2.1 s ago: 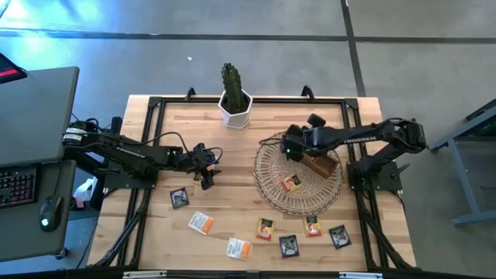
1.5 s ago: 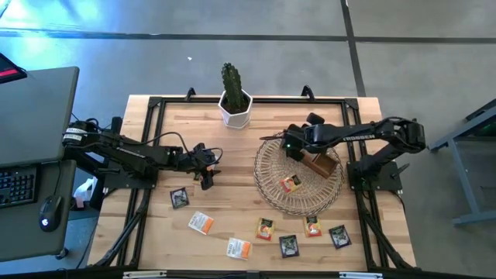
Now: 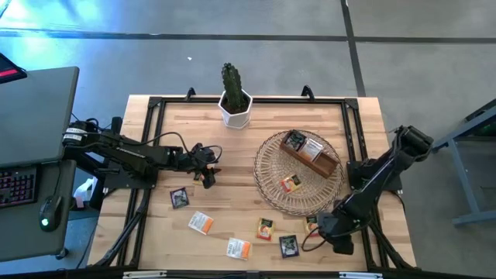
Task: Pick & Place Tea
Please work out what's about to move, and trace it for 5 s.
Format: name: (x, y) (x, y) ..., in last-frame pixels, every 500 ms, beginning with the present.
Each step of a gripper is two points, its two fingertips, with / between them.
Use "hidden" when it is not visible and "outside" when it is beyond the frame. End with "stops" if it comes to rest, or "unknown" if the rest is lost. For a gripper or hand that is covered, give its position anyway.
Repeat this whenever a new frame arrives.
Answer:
robot's right gripper: (341, 241)/(341, 232) (340, 233)/(339, 222) (338, 225)/(338, 223) (321, 203)/(322, 203) (298, 150)/(298, 150) (300, 133)/(300, 133) (299, 136)/(300, 134) (304, 140)/(306, 136) (300, 138)/(302, 134) (277, 174)/(277, 172) (277, 229)/(275, 221)

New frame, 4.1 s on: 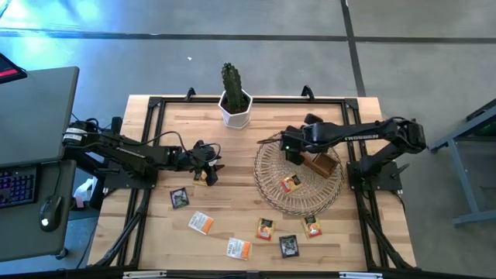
dark tea packet 3: (289, 246) (289, 246) (289, 246) (289, 246) (288, 225) (287, 189) (286, 154) hidden hidden hidden hidden
robot's left gripper: (222, 158)/(225, 166) (222, 158)/(225, 166) (222, 158)/(225, 165) (217, 163)/(219, 171) (202, 162)/(204, 171) (203, 162)/(205, 170) (204, 160)/(206, 169) stops
robot's right gripper: (298, 138)/(300, 134) (273, 186)/(273, 184) (281, 238)/(279, 229) (288, 241)/(286, 231) (286, 231)/(286, 228) (282, 211)/(282, 211) (283, 150)/(283, 149) (295, 136)/(295, 136) (297, 136)/(297, 136) (295, 139)/(297, 134) (294, 140)/(296, 136)

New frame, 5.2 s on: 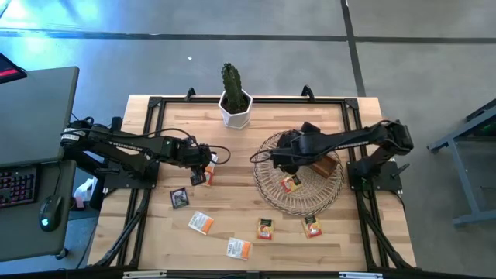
robot's left gripper: (204, 158)/(206, 166) (204, 157)/(206, 166) (204, 157)/(206, 166) (204, 157)/(206, 166) (204, 157)/(206, 166) (204, 159)/(206, 167) (185, 174)/(187, 182) (175, 187)/(177, 195) (182, 192)/(179, 201) (185, 195)/(180, 203) (183, 197)/(181, 202)
robot's right gripper: (296, 144)/(297, 143) (293, 151)/(293, 151) (298, 151)/(298, 151) (293, 145)/(294, 145) (293, 143)/(293, 143) (294, 140)/(294, 140) (280, 145)/(280, 144) (266, 150)/(266, 150) stops

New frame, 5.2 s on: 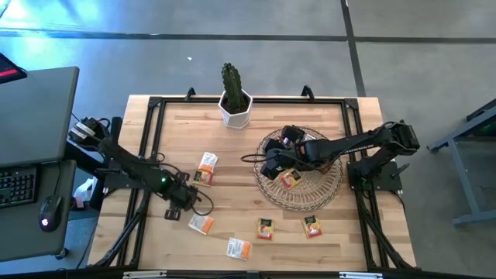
dark tea packet 4: hidden hidden (231, 150) (228, 139) (227, 138) (226, 136) (226, 136) (226, 136) (231, 141) (242, 145) hidden
robot's left gripper: (184, 199)/(184, 199) (211, 184)/(212, 184) (234, 151)/(234, 151) (232, 140)/(232, 140) (228, 136)/(228, 137) (229, 135)/(229, 135) (230, 135)/(230, 135) (230, 136)/(230, 136) (232, 139)/(233, 142) stops
robot's right gripper: (266, 147)/(267, 147) (266, 146)/(266, 145) (261, 157)/(262, 154) (243, 144)/(248, 139) (235, 146)/(238, 141) (233, 142)/(236, 136) (231, 139)/(233, 136) (232, 139)/(232, 139) (236, 142)/(236, 142) (253, 144)/(253, 144) (296, 134)/(296, 134)

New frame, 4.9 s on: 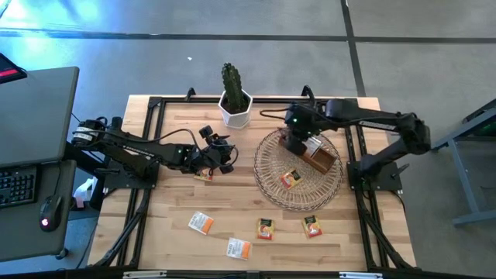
robot's left gripper: (230, 136)/(235, 144) (230, 136)/(235, 144) (230, 135)/(234, 144) (230, 135)/(234, 144) (230, 136)/(235, 145) (231, 137)/(235, 146) (231, 137)/(235, 145) (230, 136)/(235, 144) (230, 136)/(235, 145) (233, 141)/(237, 150) (235, 145)/(238, 154)
robot's right gripper: (294, 133)/(294, 133) (298, 136)/(298, 136) (300, 137)/(300, 137) (299, 134)/(300, 131) (282, 134)/(282, 133) (284, 142)/(284, 141) (278, 134)/(278, 134) (286, 137)/(286, 137) (272, 153)/(272, 153) (278, 170)/(279, 166) (287, 173)/(291, 168)

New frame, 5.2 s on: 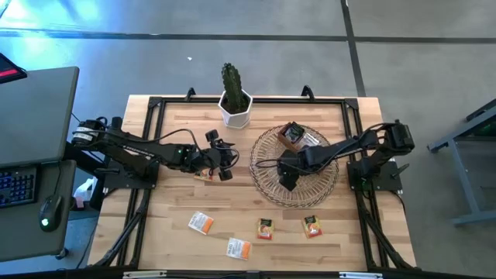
robot's right gripper: (289, 172)/(293, 167) (291, 171)/(291, 170) (282, 186)/(282, 185) (293, 179)/(294, 175) (289, 178)/(295, 173) (292, 178)/(294, 176) (299, 162)/(299, 161) (325, 149)/(325, 149) (330, 148)/(331, 147) (323, 150)/(325, 147) (295, 178)/(297, 173)

